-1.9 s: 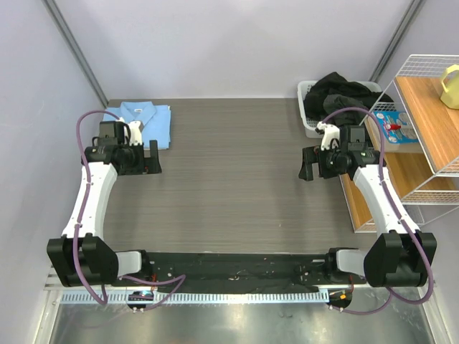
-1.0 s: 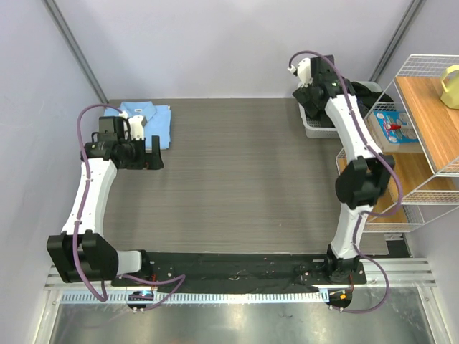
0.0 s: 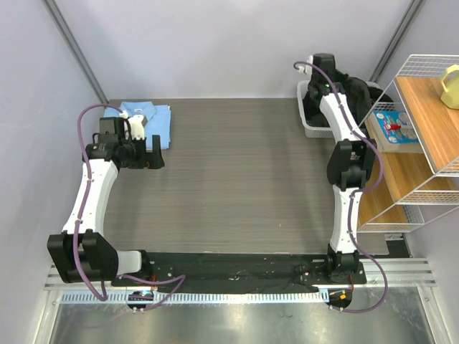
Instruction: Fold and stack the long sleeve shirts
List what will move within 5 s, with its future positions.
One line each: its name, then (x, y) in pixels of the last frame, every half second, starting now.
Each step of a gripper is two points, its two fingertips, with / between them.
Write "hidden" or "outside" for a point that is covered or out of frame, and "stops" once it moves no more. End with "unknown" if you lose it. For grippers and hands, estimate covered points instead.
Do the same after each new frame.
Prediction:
dark pinstriped long sleeve shirt: (347, 95) (342, 65) (322, 48) (239, 118) (220, 189) (220, 189) (220, 189) (221, 183) (231, 150) (248, 136) (255, 129)
robot's left gripper: (140, 163)/(164, 163) (137, 160)/(162, 159) (132, 155)/(158, 153) (135, 147)/(160, 147) (154, 175)/(172, 185) (158, 187)/(174, 194) (153, 187)/(170, 191) (149, 183)/(167, 187) (152, 168)/(168, 180) (174, 178)/(184, 187) (176, 173)/(185, 182)
robot's right gripper: (350, 79)/(350, 78) outside outside (278, 79)/(306, 63) (283, 196)/(300, 179) (247, 223)/(249, 198) (230, 233)/(226, 209) (233, 209)/(233, 209) (267, 83)/(267, 83) (303, 33)/(303, 33) (313, 27)/(313, 27)

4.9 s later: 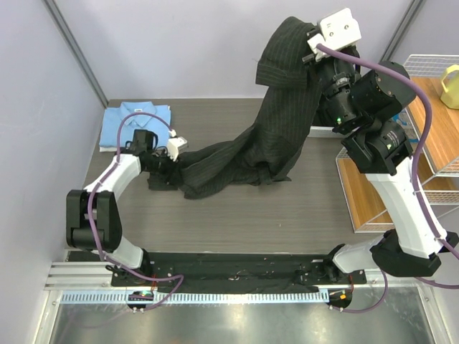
dark pinstriped long sleeve shirt: (255, 129) (255, 130) (255, 130) (253, 123) (255, 111) (273, 137) (251, 171) (221, 178) stops
robot's left gripper: (179, 178)/(184, 182) (170, 165)/(180, 176) (174, 175)/(179, 182) (154, 127)/(154, 127) (138, 118)/(138, 118) (114, 117)/(114, 117) (112, 92)/(112, 93) (156, 119)/(156, 119) (145, 128)/(158, 133) (153, 176)/(164, 185) (155, 199)/(164, 210)
robot's right gripper: (314, 25)/(314, 25) (311, 29)/(311, 29) (312, 27)/(312, 27) (324, 18)/(324, 18) outside outside outside (276, 36)/(276, 36) (255, 93)/(264, 80) (274, 168)/(282, 152) (276, 226)/(278, 207)

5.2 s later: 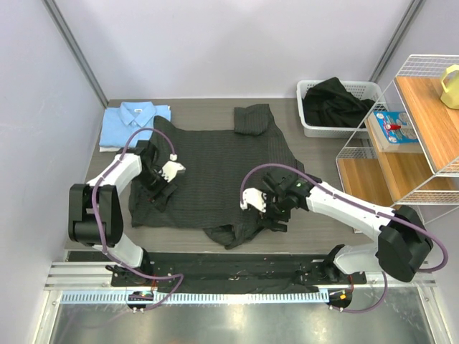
dark pinstriped long sleeve shirt: (217, 177) (217, 176) (219, 164) (219, 165) (219, 165) (219, 166) (222, 174) (225, 180) (222, 183) (222, 183) (224, 178)
robot's left gripper: (154, 200)/(164, 210) (155, 204)/(156, 205) (150, 193)/(151, 194) (206, 184)/(207, 201) (236, 216)/(229, 230) (241, 223)/(241, 223) (231, 185)/(236, 187) (248, 204)/(247, 224) (271, 241)/(262, 259) (277, 240)/(270, 251) (287, 231)/(287, 231)
robot's right gripper: (273, 230)/(273, 211) (287, 211)/(287, 211) (305, 181)/(305, 181) (294, 177)/(294, 177) (290, 174)/(290, 174) (289, 175)/(289, 175) (290, 179)/(290, 179) (291, 190)/(291, 189) (291, 196)/(291, 195) (289, 198)/(289, 198) (288, 206)/(297, 193)

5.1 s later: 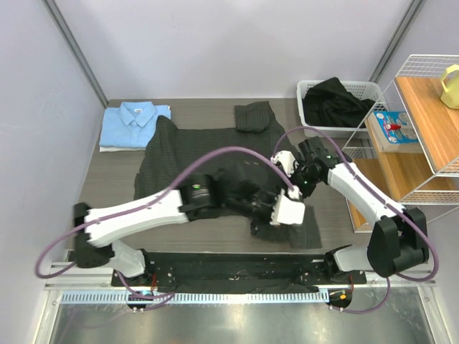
dark pinstriped long sleeve shirt: (224, 177) (225, 172) (227, 181) (226, 182) (226, 185) (226, 189) (226, 190) (226, 190) (227, 190) (230, 191) (237, 193)
robot's left gripper: (290, 223)/(290, 223) (275, 181)/(275, 182) (276, 249)/(276, 250) (281, 243)/(280, 243) (244, 242)/(243, 249) (164, 206)/(166, 220) (146, 227)/(146, 235) (145, 226)/(145, 231) (149, 230)/(148, 234) (152, 234)/(152, 234) (164, 222)/(161, 236)
robot's right gripper: (288, 205)/(299, 189) (305, 176)/(322, 159) (296, 189)/(305, 181) (291, 196)/(297, 190) (292, 199)/(298, 192) (287, 212)/(292, 204) (287, 216)/(292, 208) (291, 217)/(297, 210) (288, 206)/(294, 199) (303, 209)/(308, 203) (298, 201)/(304, 195)

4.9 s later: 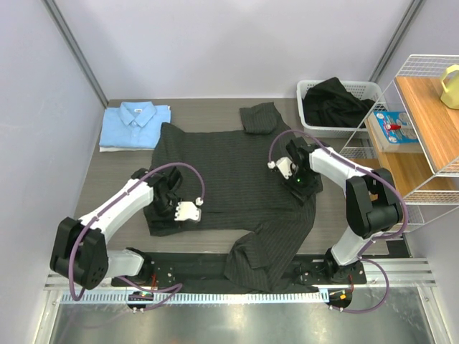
dark pinstriped long sleeve shirt: (237, 193) (237, 193) (236, 195) (236, 196) (241, 201) (245, 205) (239, 207) (235, 208) stops
robot's left gripper: (163, 218)/(161, 230) (163, 231)/(163, 235) (170, 226)/(170, 226) (170, 202)/(171, 217) (171, 199)/(174, 207) (174, 202)/(179, 212) (157, 204)/(162, 212) (166, 172)/(176, 188) (148, 130)/(167, 140) (153, 124)/(165, 136) (165, 135)/(169, 146)
robot's right gripper: (301, 205)/(306, 199) (295, 204)/(301, 198) (296, 205)/(301, 199) (302, 204)/(308, 198) (303, 205)/(308, 199) (305, 210)/(310, 203) (291, 205)/(296, 199) (271, 164)/(280, 152) (265, 155)/(271, 145) (268, 127)/(268, 127) (277, 94)/(277, 93)

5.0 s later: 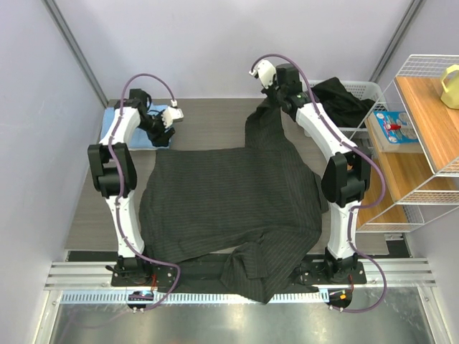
dark pinstriped long sleeve shirt: (236, 205) (236, 205) (236, 205) (237, 205) (236, 212) (234, 218) stops
robot's left gripper: (166, 135)/(169, 146) (168, 148)/(169, 154) (167, 148)/(167, 148) (164, 157)/(164, 158) (162, 167)/(162, 167) (162, 183)/(162, 184) (161, 197)/(160, 201) (149, 164)/(152, 169) (141, 171)/(147, 173) (160, 150)/(169, 157) (182, 163)/(188, 175)
robot's right gripper: (277, 93)/(277, 93) (277, 93)/(277, 93) (280, 88)/(280, 88) (294, 88)/(294, 88) (308, 137)/(308, 137) (307, 188)/(307, 188) (299, 201)/(299, 201) (295, 188)/(295, 188) (285, 180)/(285, 180) (266, 173)/(266, 173) (251, 205)/(251, 196)

